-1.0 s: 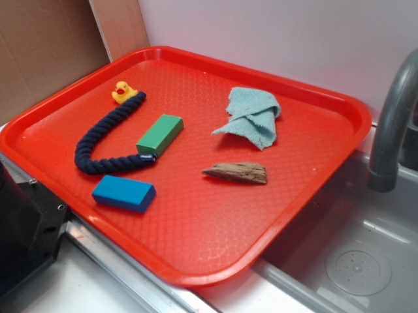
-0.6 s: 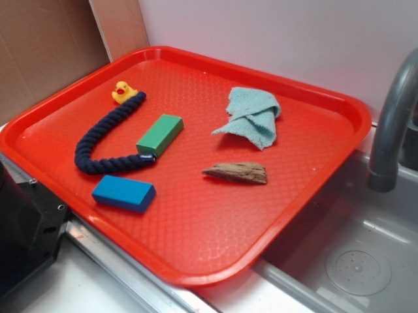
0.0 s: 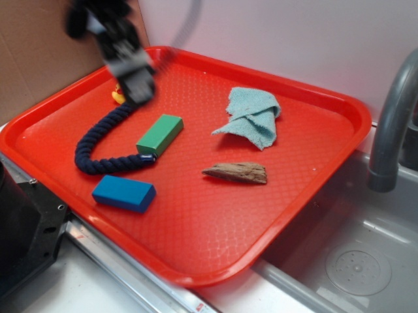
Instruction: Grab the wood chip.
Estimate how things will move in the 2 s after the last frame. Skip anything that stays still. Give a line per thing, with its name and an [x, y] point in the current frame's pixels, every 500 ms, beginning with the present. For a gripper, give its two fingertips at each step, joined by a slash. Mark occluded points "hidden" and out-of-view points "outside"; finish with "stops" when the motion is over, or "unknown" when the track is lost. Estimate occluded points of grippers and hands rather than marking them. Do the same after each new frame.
brown wood chip: [237, 172] [237, 172] [237, 172] [202, 175] [120, 104]
robot's right gripper: [135, 71]/[152, 104] [231, 132]/[236, 174] [254, 166]/[256, 201] [231, 176]/[232, 198] [137, 100]/[147, 113]

